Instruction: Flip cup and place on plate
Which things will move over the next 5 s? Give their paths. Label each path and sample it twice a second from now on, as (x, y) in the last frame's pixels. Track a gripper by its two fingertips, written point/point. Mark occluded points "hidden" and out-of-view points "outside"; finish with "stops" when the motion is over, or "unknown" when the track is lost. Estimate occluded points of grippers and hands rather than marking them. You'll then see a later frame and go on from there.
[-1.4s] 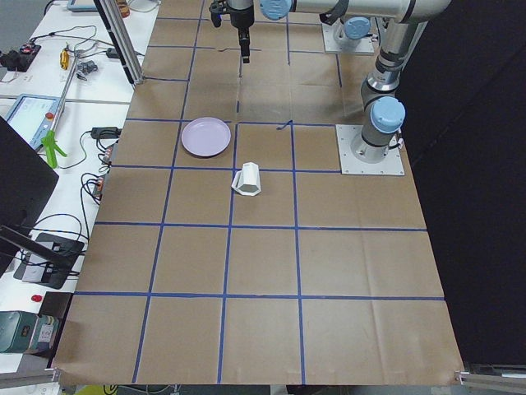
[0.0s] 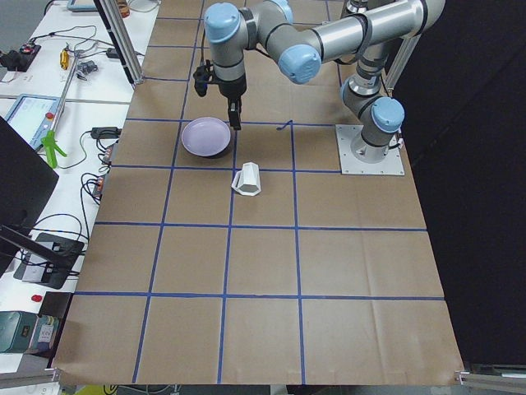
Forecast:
white faceted cup: (247, 179) (247, 179) (247, 179) (247, 179) (247, 179) (247, 179) (245, 172) (243, 161) (233, 138) (224, 115) (216, 103)
robot gripper: (238, 130)/(236, 124) (240, 144)/(239, 144) (242, 158)/(242, 163) (245, 171)/(245, 183) (245, 173)/(246, 183) (246, 174)/(247, 181) (244, 167)/(245, 174) (241, 157)/(242, 163) (231, 133)/(232, 135) (221, 108)/(222, 106) (214, 95)/(214, 90)

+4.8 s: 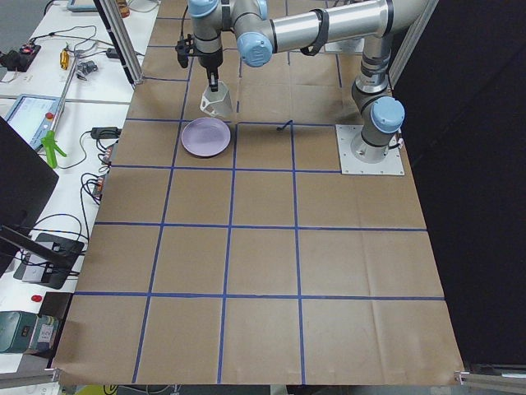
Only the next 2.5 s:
white faceted cup: (217, 100) (212, 112) (206, 125) (203, 131) stops
robot gripper: (215, 91)/(215, 86) (211, 104)/(211, 99) (206, 117)/(207, 112) (206, 123)/(207, 116) (217, 109)/(217, 102) (226, 96)/(226, 91)

